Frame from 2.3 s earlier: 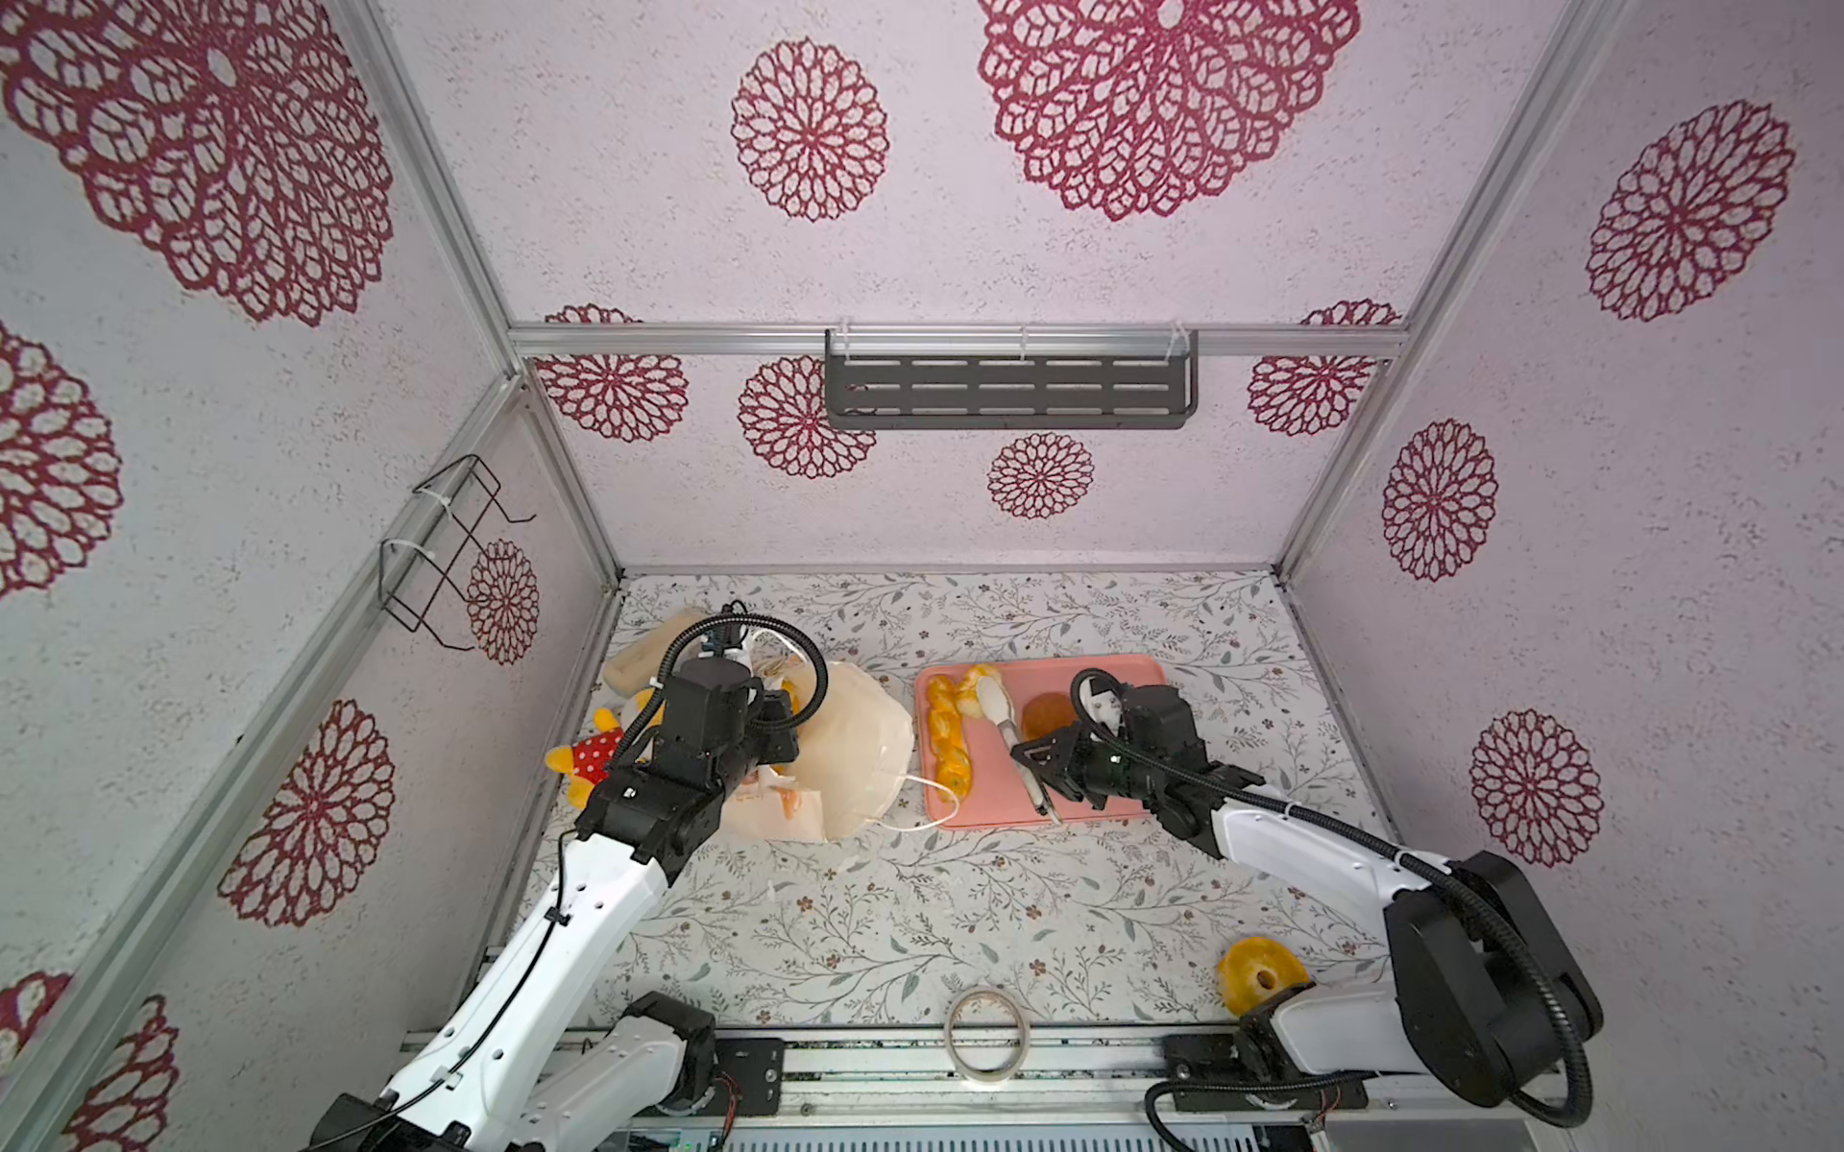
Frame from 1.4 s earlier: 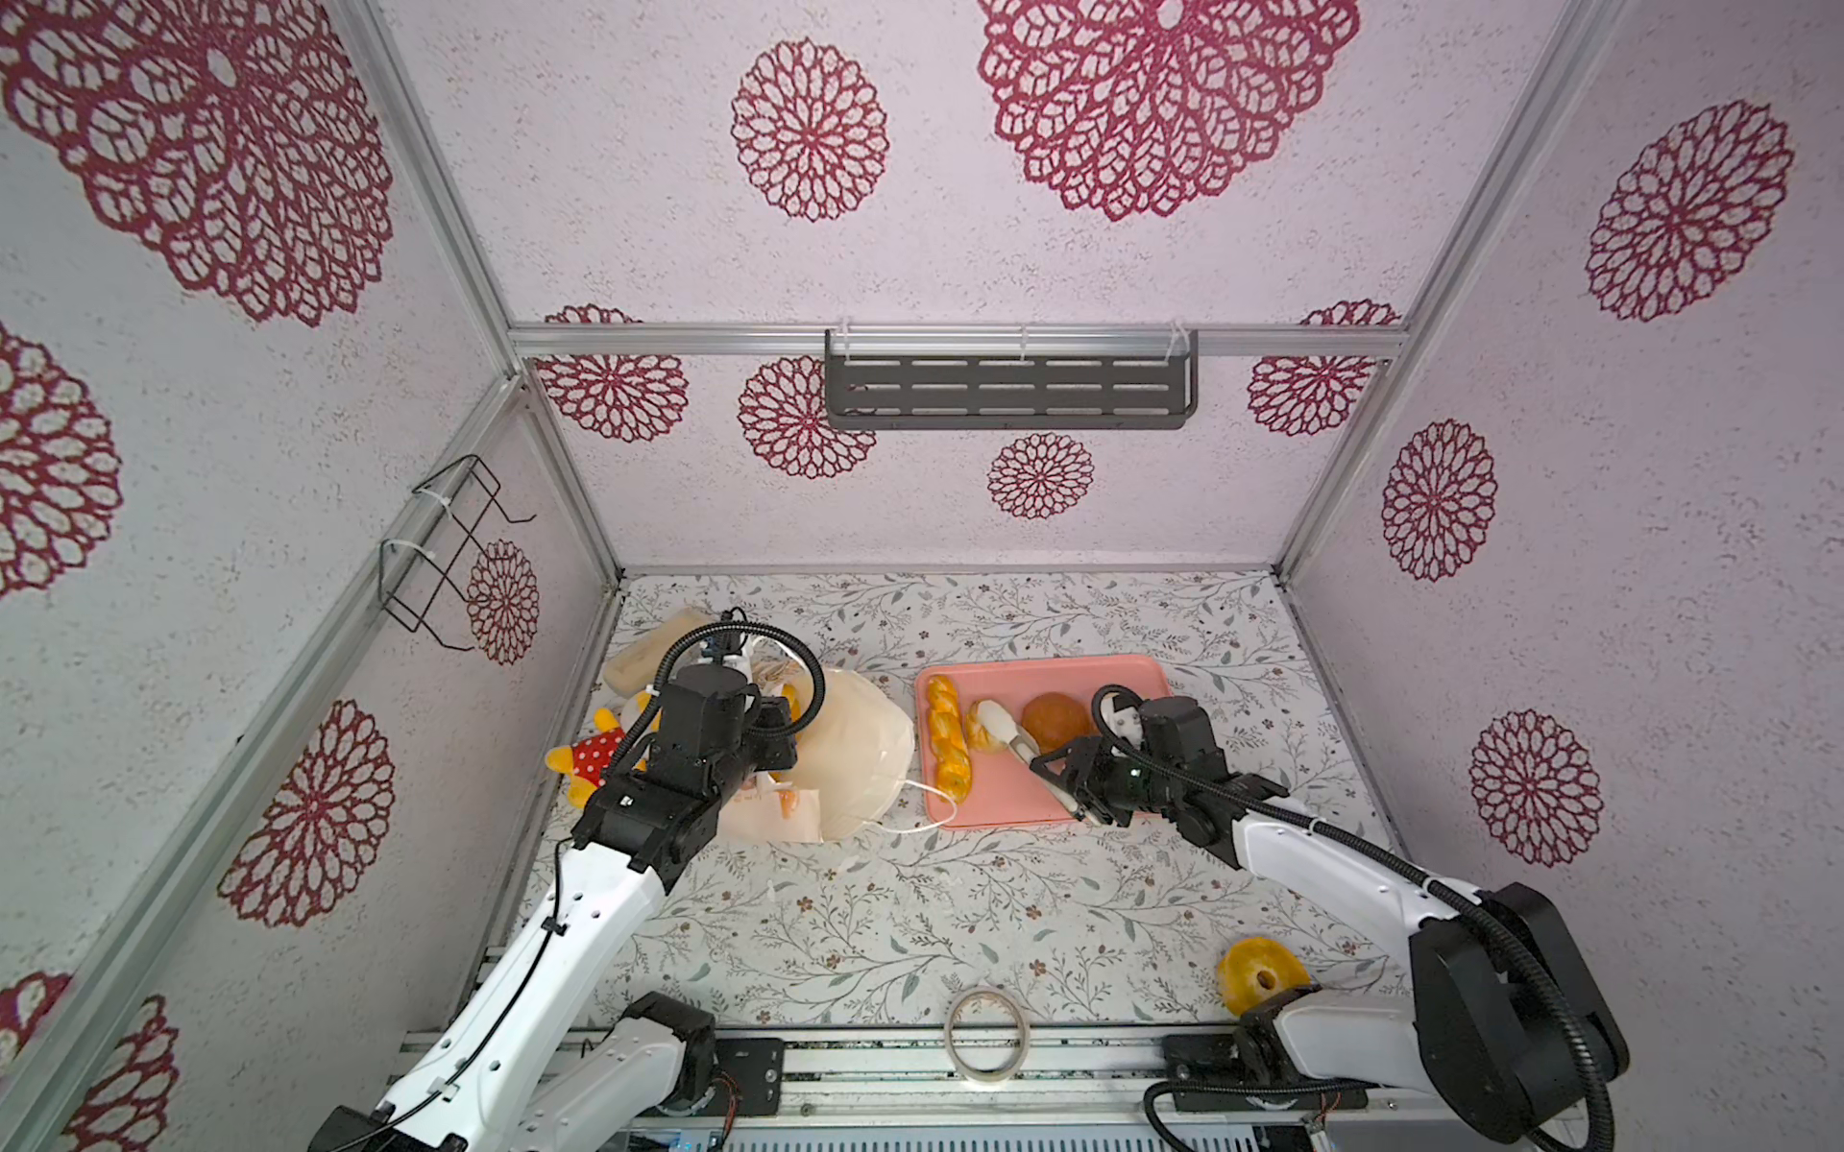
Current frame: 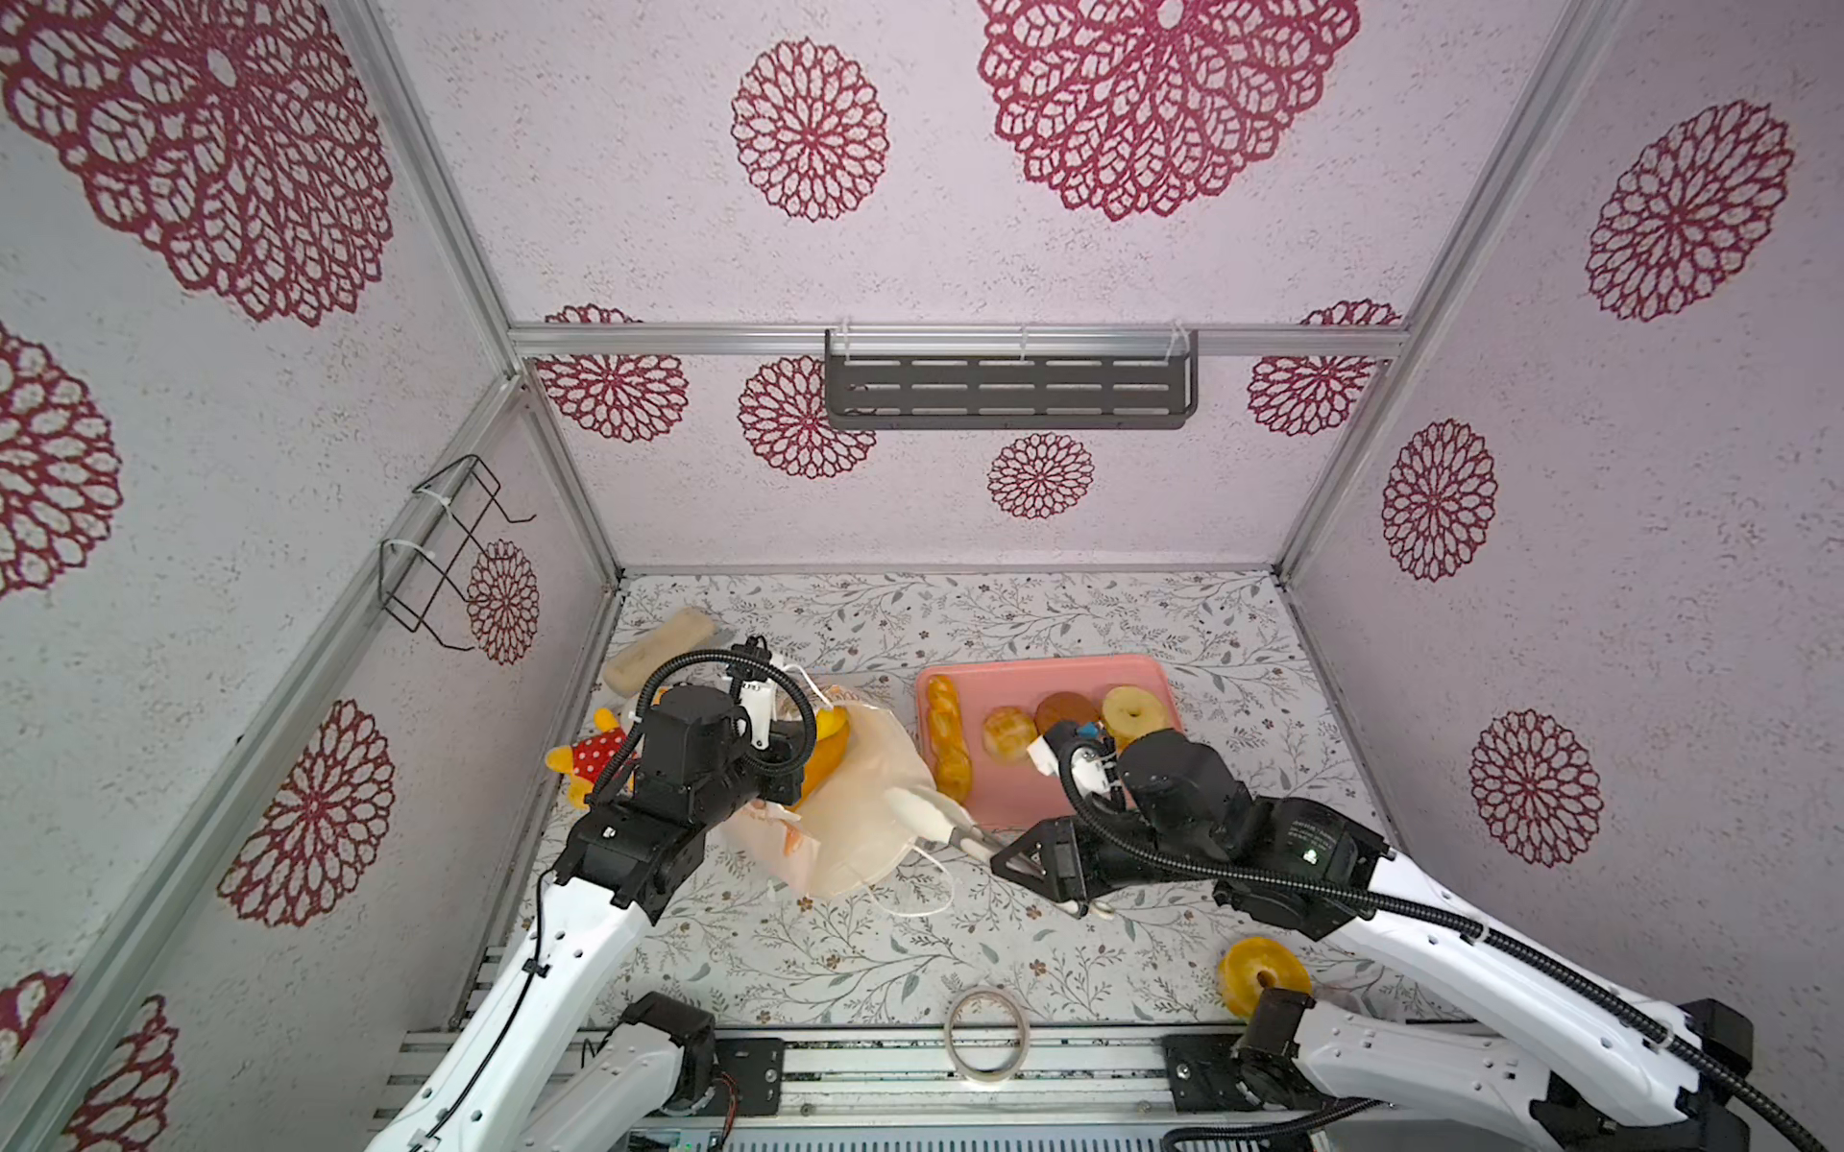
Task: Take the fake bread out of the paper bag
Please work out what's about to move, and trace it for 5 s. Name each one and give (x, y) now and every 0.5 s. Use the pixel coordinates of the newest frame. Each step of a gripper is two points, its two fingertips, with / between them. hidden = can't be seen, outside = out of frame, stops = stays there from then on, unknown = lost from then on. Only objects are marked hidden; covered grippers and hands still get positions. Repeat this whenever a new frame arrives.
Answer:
robot's right gripper: (991, 865)/(1009, 860) (914, 858)/(936, 856) (884, 794)/(903, 805) (863, 782)/(881, 799) (854, 759)/(867, 779) (865, 763)/(881, 784) (877, 747)/(891, 768) (861, 738)/(873, 758) (851, 739)/(862, 756) (845, 750)/(851, 756) (871, 761)/(878, 768)

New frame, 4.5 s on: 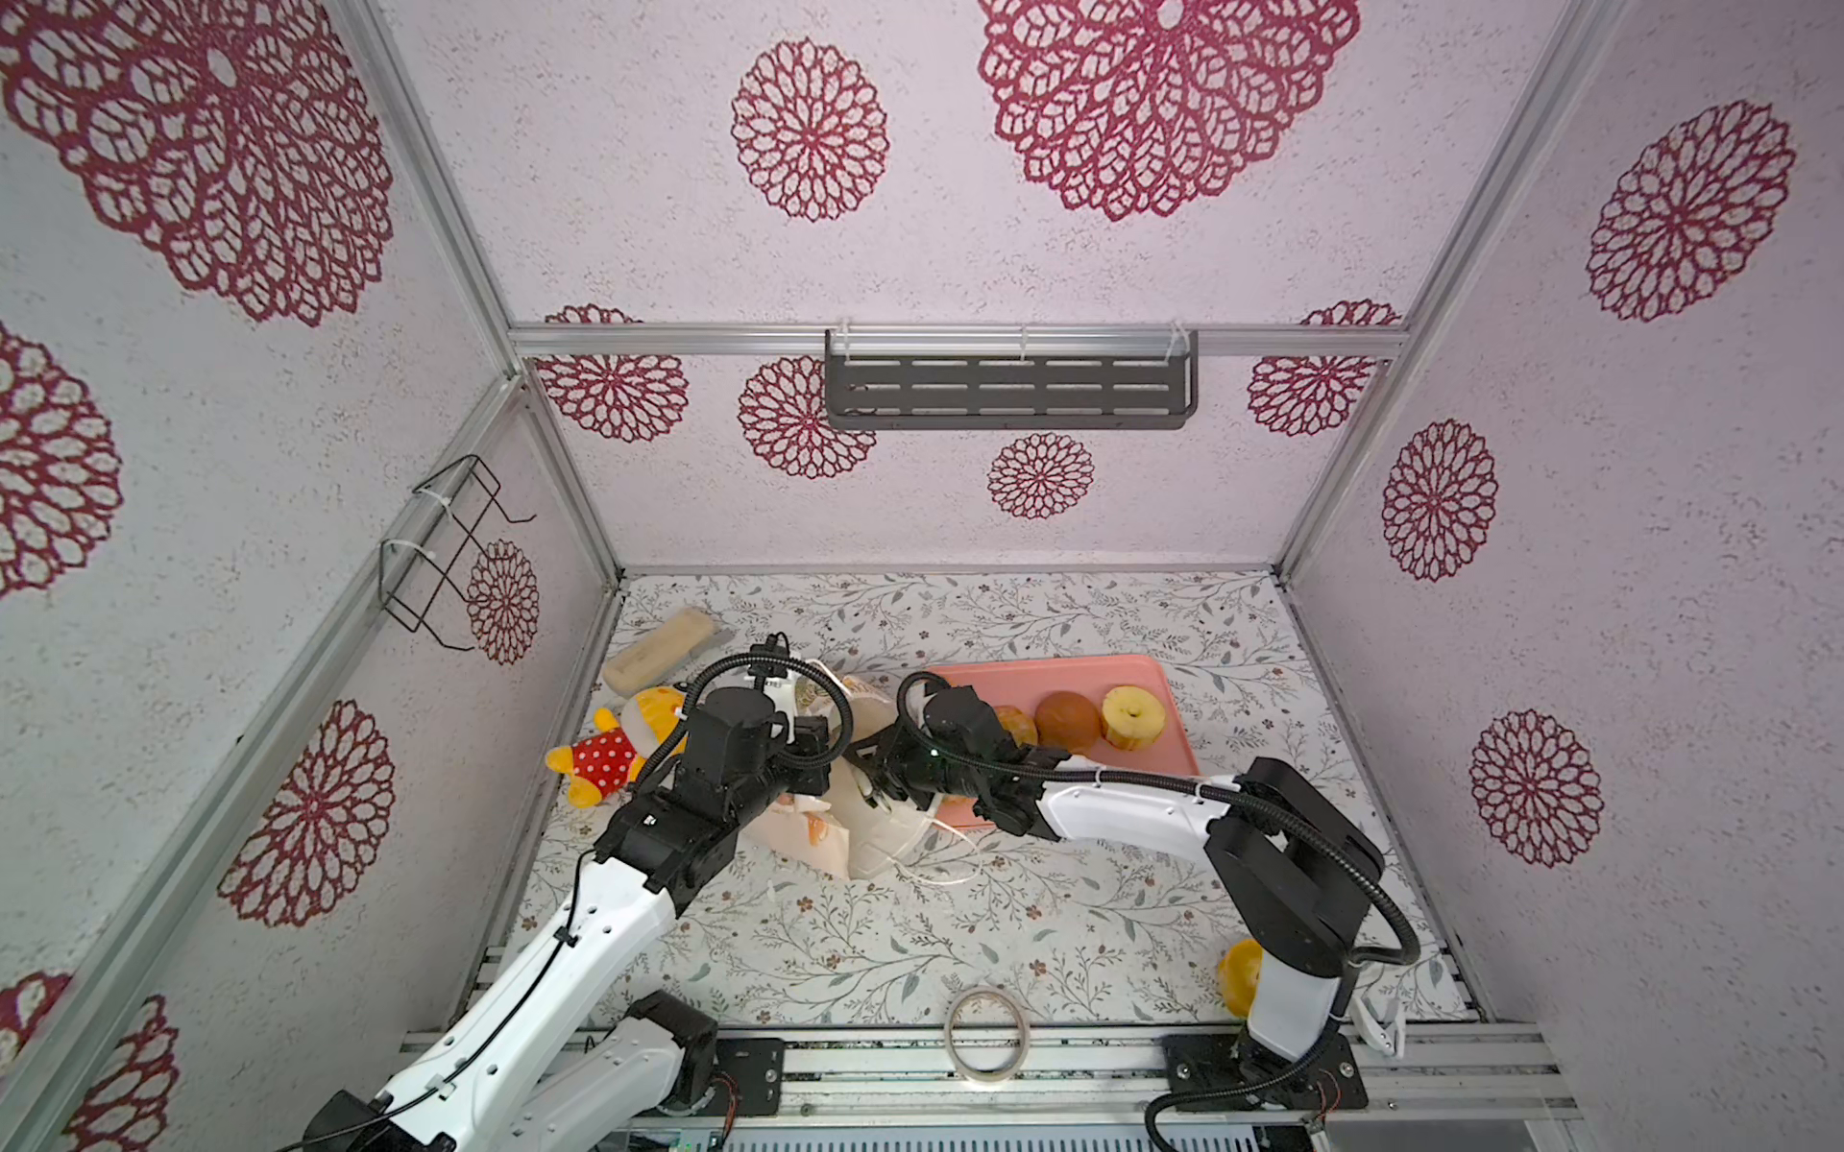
yellow croissant: hidden hidden (862, 737) (927, 721) (1025, 716) (1037, 750) (1050, 784) (1055, 798) (1055, 798) hidden hidden
robot's right gripper: (845, 749)/(851, 756) (871, 761)/(878, 768) (930, 791)/(938, 795) (981, 789)/(989, 792) (1090, 814)/(1097, 818) (1106, 858)/(1113, 864) (1094, 866)/(1107, 883) (1108, 859)/(1129, 884) (1022, 789)/(1047, 794) (930, 849)/(956, 846) (898, 813)/(925, 821)

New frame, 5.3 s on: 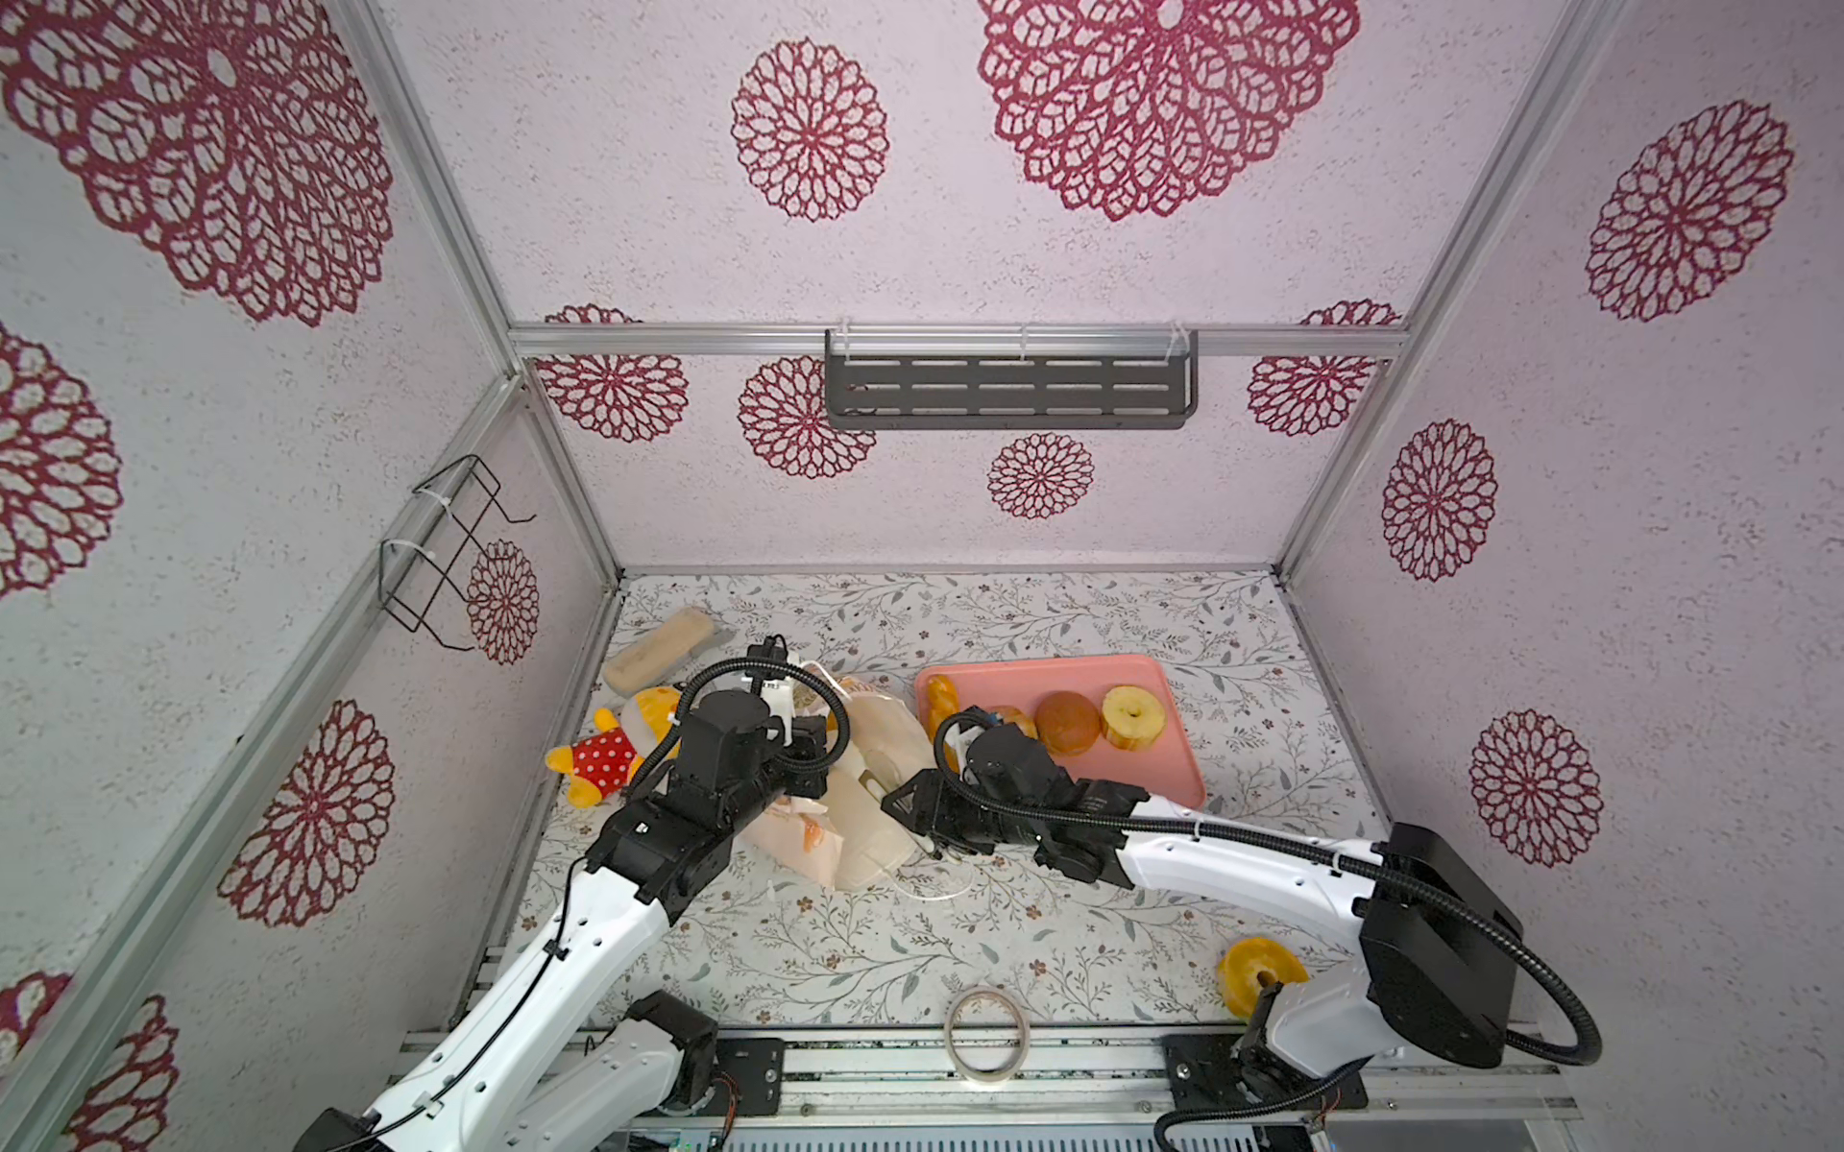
paper bag: (833, 783) (833, 779) (832, 777) (830, 769) (831, 764) (833, 770) (833, 780) (839, 774) (848, 773) (863, 762) (854, 754)
robot's right gripper: (884, 800)/(910, 812) (851, 774)/(874, 787) (850, 783)/(872, 797) (842, 781)/(852, 789) (866, 782)/(875, 788) (878, 796)/(887, 802) (867, 785)/(888, 797) (882, 797)/(906, 810) (862, 779)/(883, 795) (853, 771)/(862, 778) (883, 794)/(892, 800)

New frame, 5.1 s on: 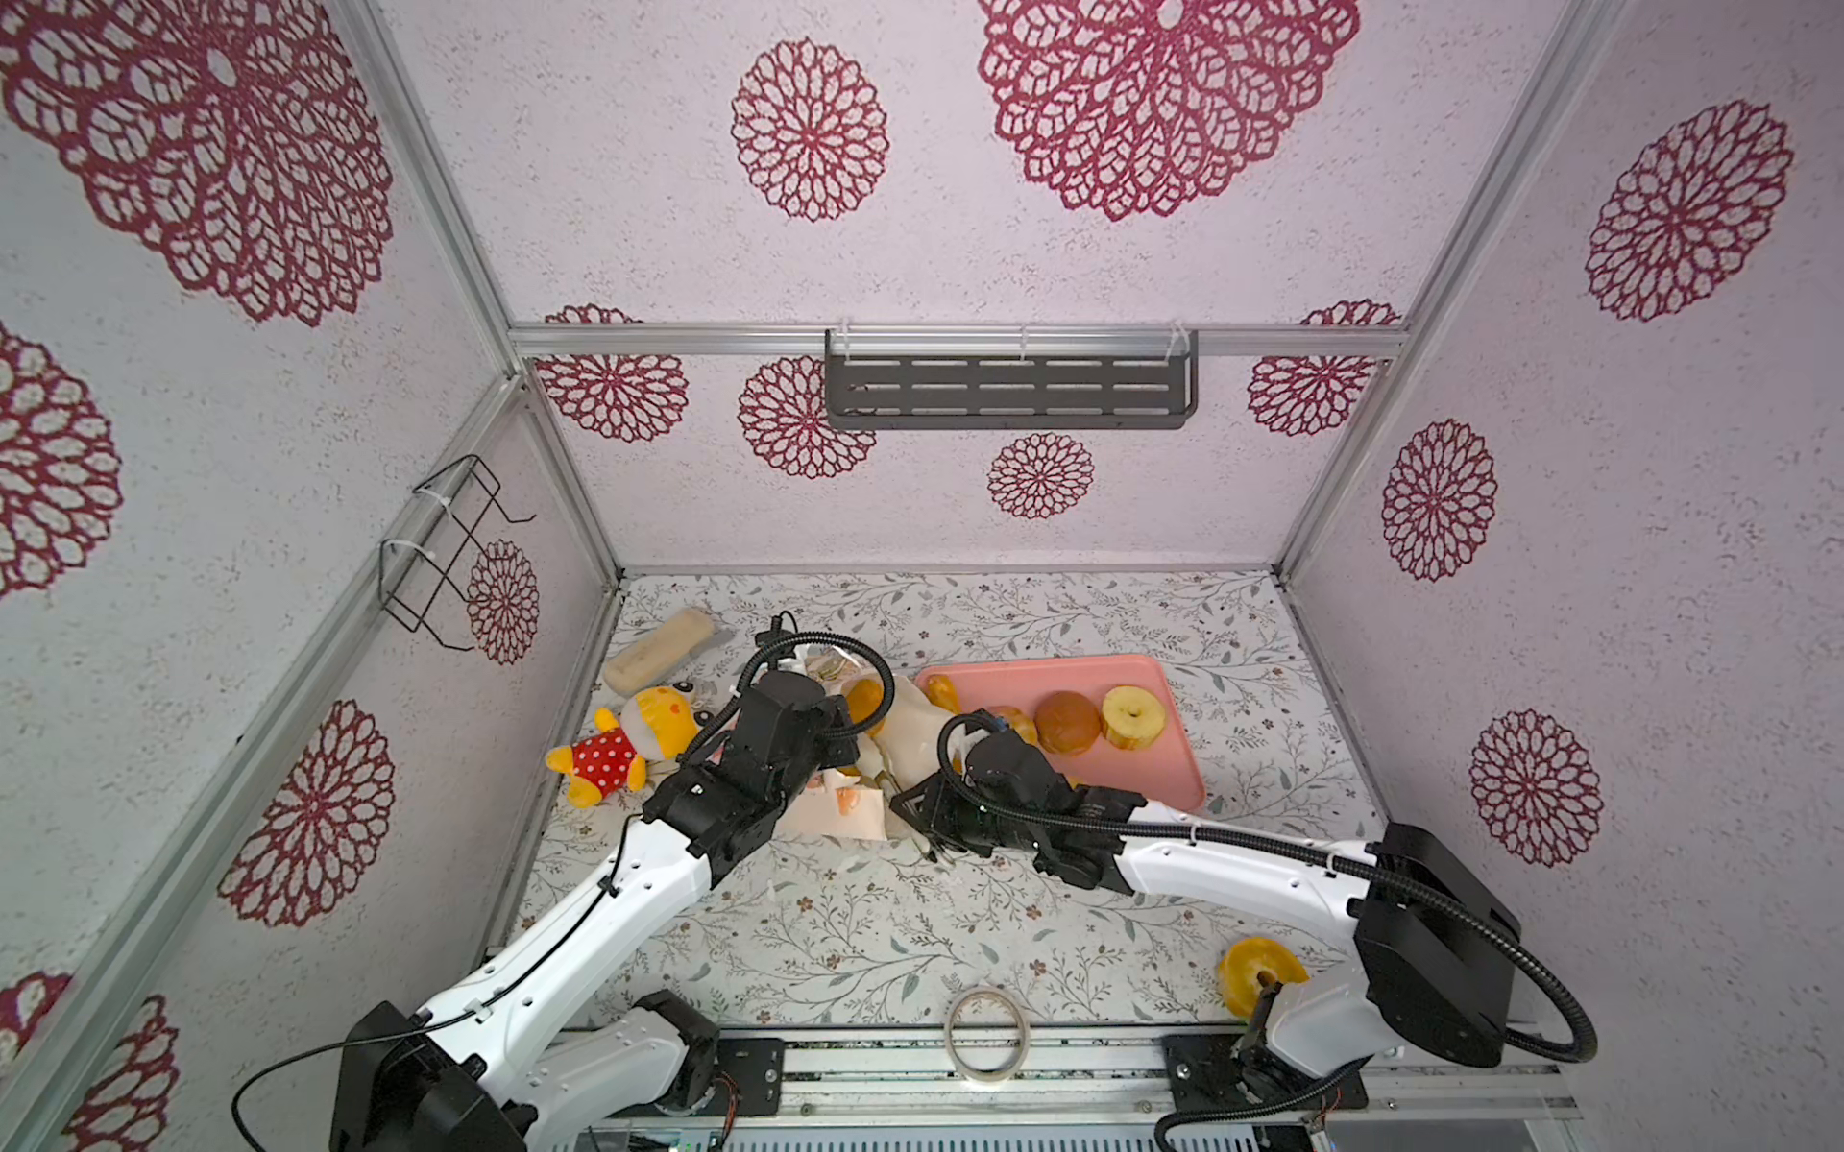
orange baguette: (836, 729) (891, 692) (947, 656) (1003, 619) (1143, 671) (1165, 716) (1125, 712) stops
robot's left gripper: (833, 706)/(836, 705) (825, 706)/(828, 705) (821, 708)/(824, 707) (816, 713)/(819, 712) (808, 721)/(811, 720) stops
robot's right gripper: (892, 803)/(902, 808) (916, 812)/(927, 814) (966, 793)/(978, 793) (1057, 733)/(1069, 735) (1174, 768)/(1190, 773) (1196, 759)/(1212, 763) (1158, 755)/(1172, 756) (1148, 759)/(1163, 761) (1151, 761)/(1165, 762) (1145, 765)/(1174, 769) (1153, 775)/(1189, 782)

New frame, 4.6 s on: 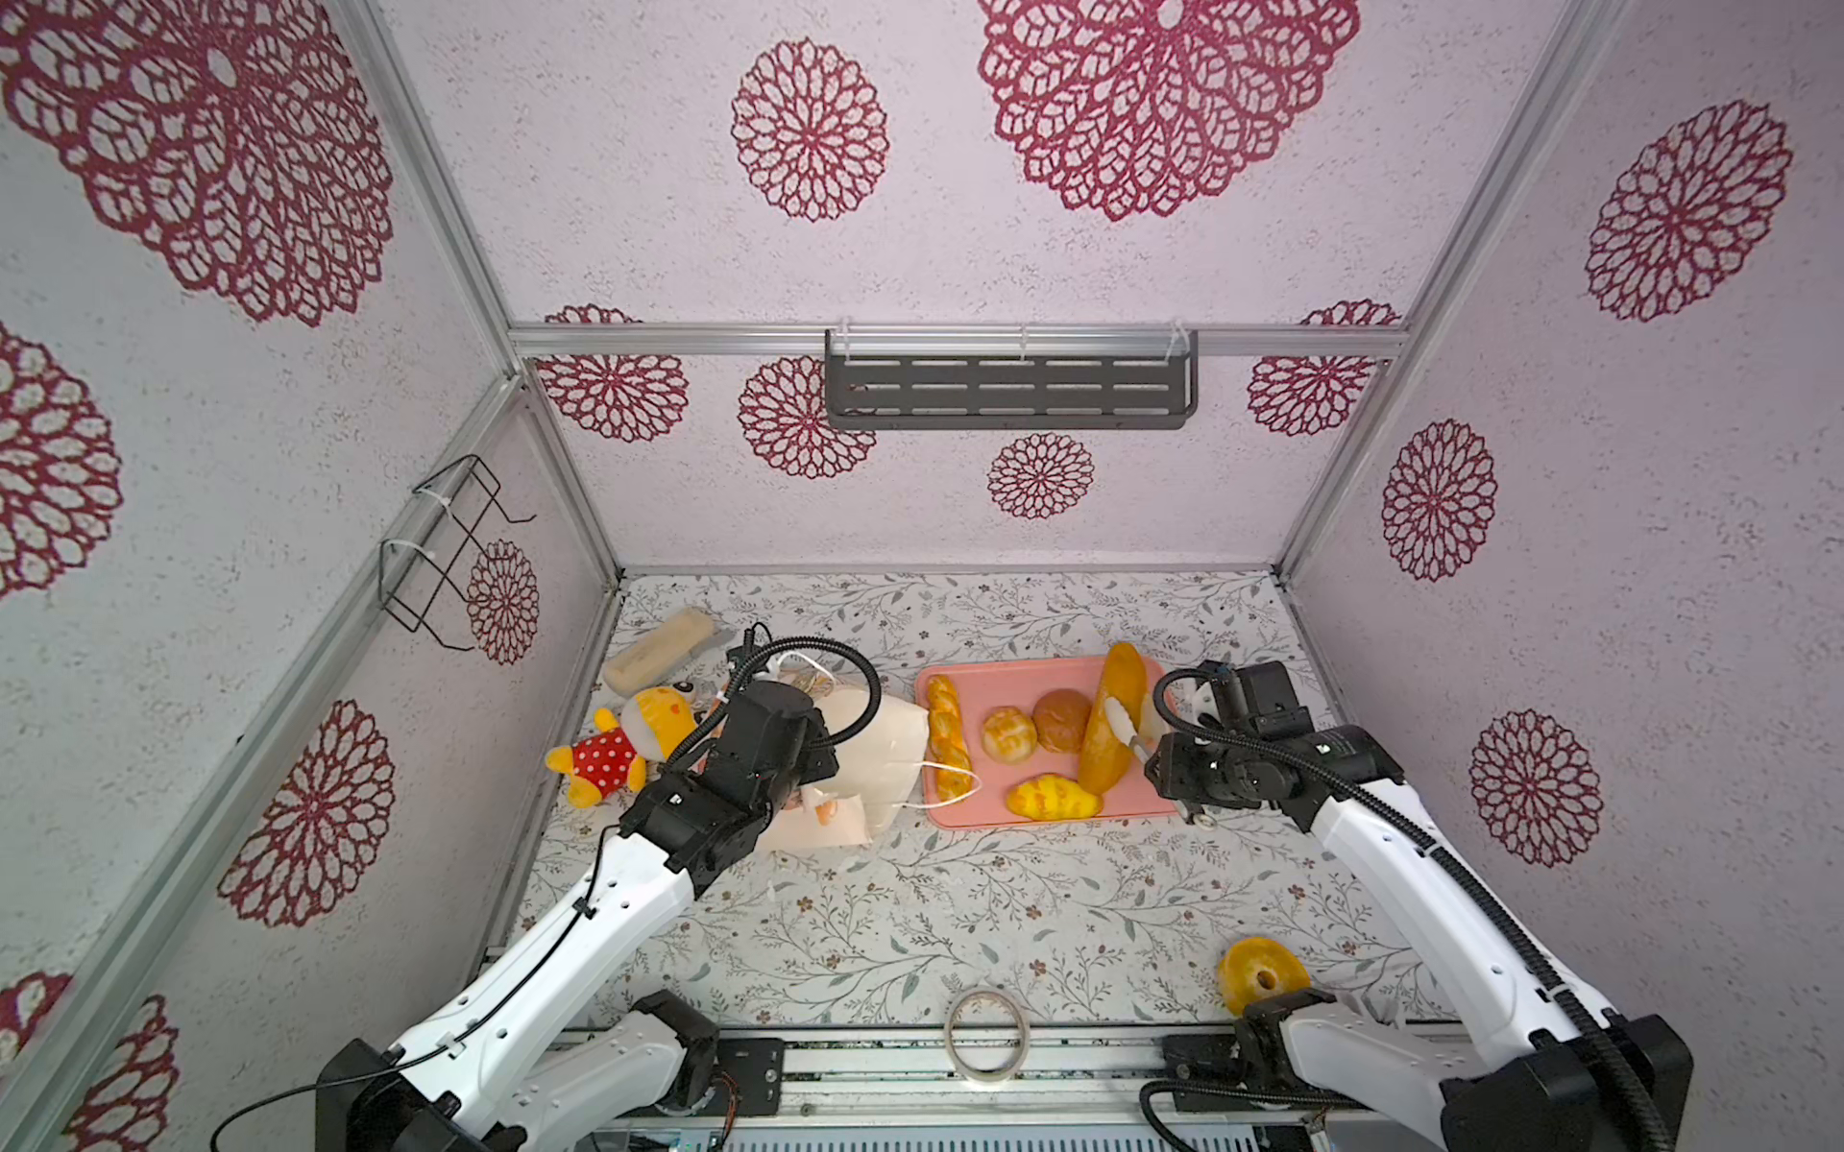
pale ring bagel: hidden hidden (1132, 720) (1132, 720) (1132, 720) (1132, 720) (1132, 720) (1136, 720) (1155, 729) (1159, 750) (1158, 757)
robot's right gripper: (1146, 767)/(1177, 772) (1155, 774)/(1191, 781) (1157, 748)/(1191, 755) (1167, 748)/(1180, 752) (1202, 748)/(1216, 754) (1187, 756)/(1205, 765) (1175, 750)/(1201, 763) (1169, 758)/(1189, 768) (1190, 769)/(1205, 777) (1194, 801)/(1212, 811) (1186, 800)/(1217, 818)

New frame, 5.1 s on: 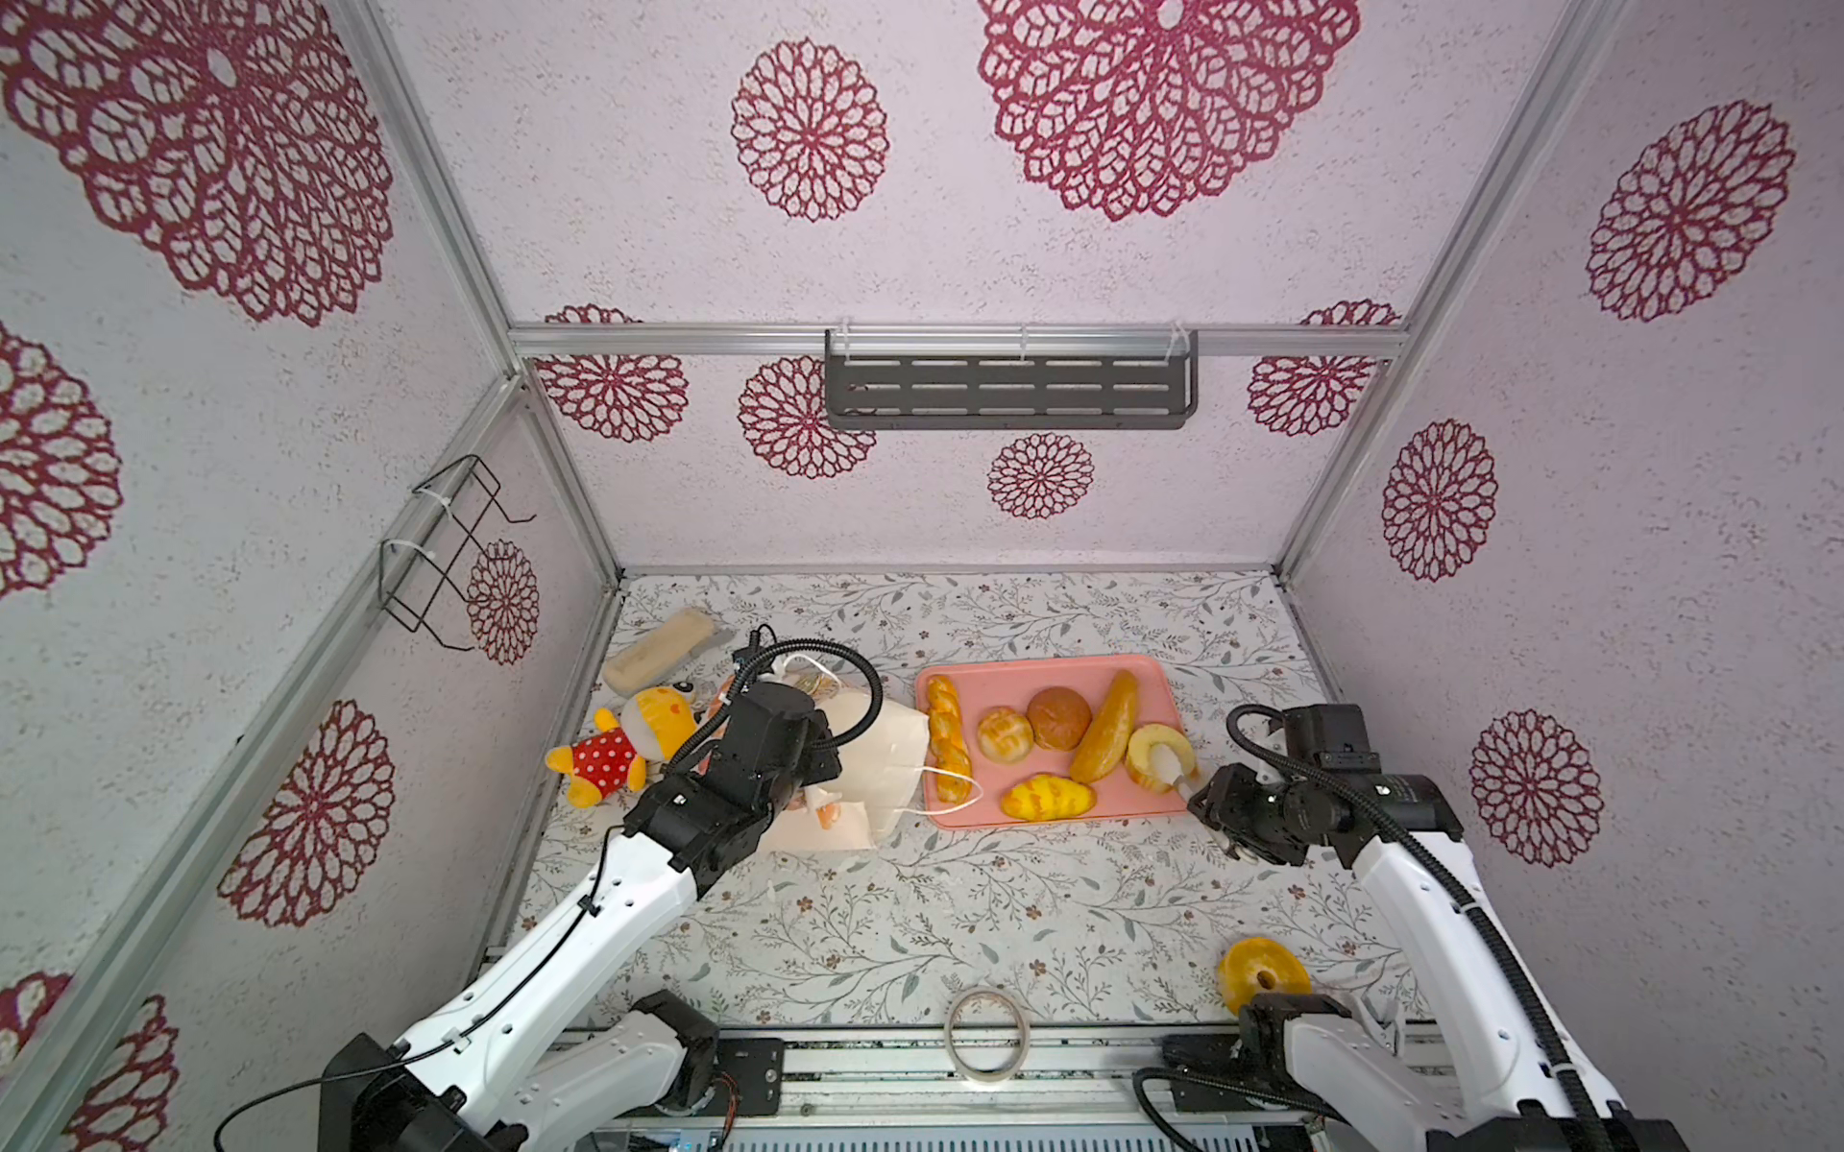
paper bag: (836, 763) (844, 772) (859, 792) (853, 772) (831, 657) (821, 648) (807, 675) (800, 708) (794, 742) (791, 764) (795, 766)
robot's left gripper: (810, 726)/(813, 725) (813, 724)/(816, 724) (828, 738)/(832, 740) (822, 734)/(825, 737) (778, 614)/(782, 614) (750, 626)/(752, 623) (752, 642)/(753, 639) (744, 680)/(767, 641) (714, 723)/(758, 664) (728, 776)/(775, 720) (748, 706)/(796, 661)
robot's right gripper: (1189, 802)/(1222, 821) (1199, 772)/(1227, 787) (1135, 758)/(1155, 764) (1123, 804)/(1141, 810) (1138, 773)/(1158, 779) (1147, 746)/(1167, 753) (1150, 768)/(1171, 776) (1154, 771)/(1176, 779) (1169, 755)/(1194, 763) (1160, 748)/(1183, 755) (1108, 702)/(1126, 706)

